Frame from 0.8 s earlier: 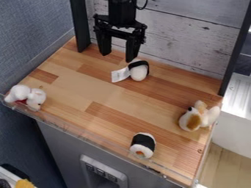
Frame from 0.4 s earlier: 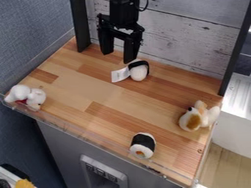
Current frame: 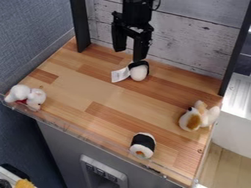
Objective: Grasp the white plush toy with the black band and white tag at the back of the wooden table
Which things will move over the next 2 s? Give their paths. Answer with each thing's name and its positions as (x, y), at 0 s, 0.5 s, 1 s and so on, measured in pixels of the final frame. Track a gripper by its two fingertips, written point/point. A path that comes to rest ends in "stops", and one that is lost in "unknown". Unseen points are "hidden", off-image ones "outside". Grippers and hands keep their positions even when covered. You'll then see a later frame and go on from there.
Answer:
black robot gripper: (120, 51)/(138, 62) (125, 54)/(145, 62) (128, 63)/(149, 71) (129, 70)/(147, 78) (130, 71)/(145, 78)

